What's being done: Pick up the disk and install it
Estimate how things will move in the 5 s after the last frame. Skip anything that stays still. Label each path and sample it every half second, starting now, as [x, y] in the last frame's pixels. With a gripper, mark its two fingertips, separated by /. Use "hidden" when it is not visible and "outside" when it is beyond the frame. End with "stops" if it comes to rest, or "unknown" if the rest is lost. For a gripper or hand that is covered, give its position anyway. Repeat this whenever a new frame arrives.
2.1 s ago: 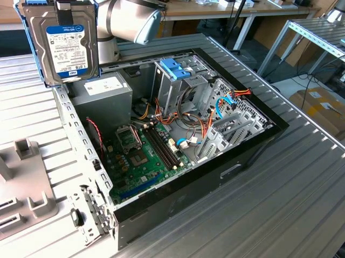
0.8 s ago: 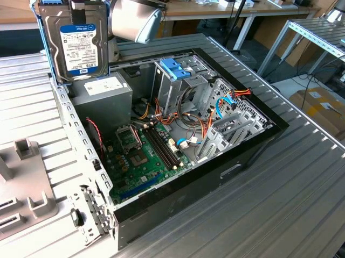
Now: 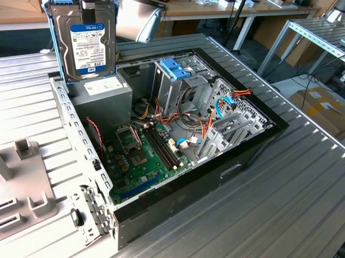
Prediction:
hard disk in blue caddy: [84, 40] [86, 40] [88, 39] [88, 39] [90, 39] [93, 39] [98, 38] [102, 38] [105, 38] [108, 37] [112, 37]
gripper: [85, 18]/[90, 25] [89, 17]/[94, 24] [90, 17]/[95, 24] [90, 17]/[95, 24] [92, 17]/[97, 24] [95, 17]/[100, 24] [99, 17]/[105, 23] [103, 16]/[108, 23] [106, 16]/[111, 23] [110, 16]/[115, 22] [114, 16]/[119, 22]

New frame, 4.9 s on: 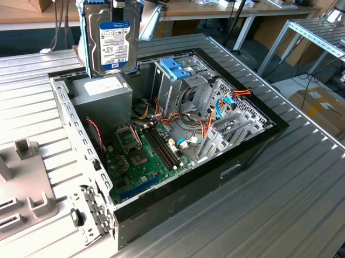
hard disk in blue caddy: [111, 37] [114, 37] [118, 37] [121, 36] [124, 36] [127, 35] [131, 35] [134, 35] [136, 35] [137, 35] [139, 34]
gripper: [113, 16]/[118, 22] [116, 15]/[122, 22] [119, 15]/[125, 21] [119, 15]/[125, 21] [121, 15]/[127, 21] [128, 14]/[134, 20] [134, 14]/[140, 20] [135, 14]/[141, 20] [136, 14]/[141, 20] [136, 14]/[142, 20] [139, 14]/[145, 19]

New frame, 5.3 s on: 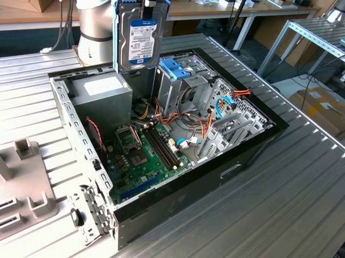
hard disk in blue caddy: [140, 34] [144, 34] [148, 34] [154, 33] [161, 33] [163, 32] [164, 32] [168, 32] [172, 32] [178, 31] [184, 30]
gripper: [141, 13]/[147, 19] [145, 13]/[151, 19] [151, 13]/[157, 18] [155, 12]/[161, 18] [164, 12]/[170, 17] [165, 11]/[171, 17] [166, 11]/[172, 17] [169, 11]/[176, 17] [175, 11]/[181, 16] [181, 10]/[188, 15] [188, 10]/[194, 15]

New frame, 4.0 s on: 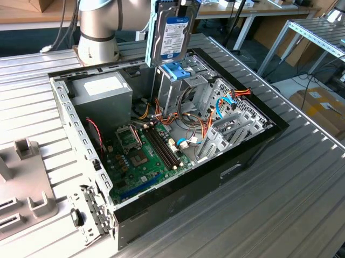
hard disk in blue caddy: [172, 32] [178, 31] [184, 30] [192, 29] [196, 30] [197, 31] [201, 35] [206, 39] [210, 43] [214, 47] [216, 48]
gripper: [175, 11]/[181, 16] [181, 10]/[188, 15] [188, 10]/[194, 15] [196, 9]/[203, 14] [199, 9]/[206, 14] [201, 10]/[207, 15] [207, 15]/[214, 20] [215, 21]/[222, 26] [220, 25]/[228, 30] [222, 27]/[230, 32] [223, 27]/[230, 33]

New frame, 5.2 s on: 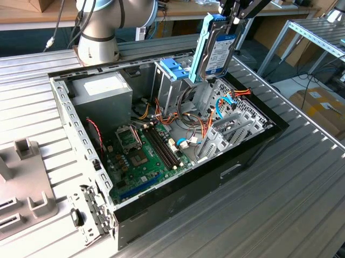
hard disk in blue caddy: [216, 48] [216, 48] [216, 49] [217, 51] [217, 51] [218, 52] [219, 52] [219, 53] [219, 53] [220, 53] [222, 56]
gripper: [223, 27]/[230, 33] [223, 27]/[230, 33] [223, 27]/[231, 33] [224, 29]/[232, 35] [224, 29]/[232, 35] [225, 30]/[233, 36] [226, 31]/[234, 37] [227, 31]/[235, 37] [227, 31]/[235, 37] [228, 32]/[236, 38] [231, 34]/[239, 40]

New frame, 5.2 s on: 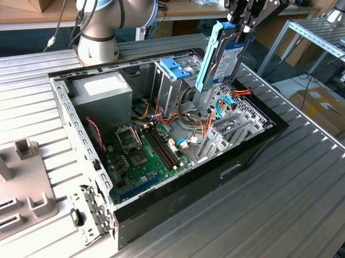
hard disk in blue caddy: [223, 56] [224, 55] [225, 53] [225, 52] [226, 52] [227, 54] [229, 55] [230, 56] [232, 58] [234, 60] [235, 61]
gripper: [231, 34]/[240, 41] [232, 33]/[240, 40] [233, 30]/[241, 37] [233, 30]/[242, 36] [233, 30]/[242, 36] [234, 30]/[242, 36] [236, 31]/[244, 38] [239, 34]/[248, 40] [243, 37]/[252, 43] stops

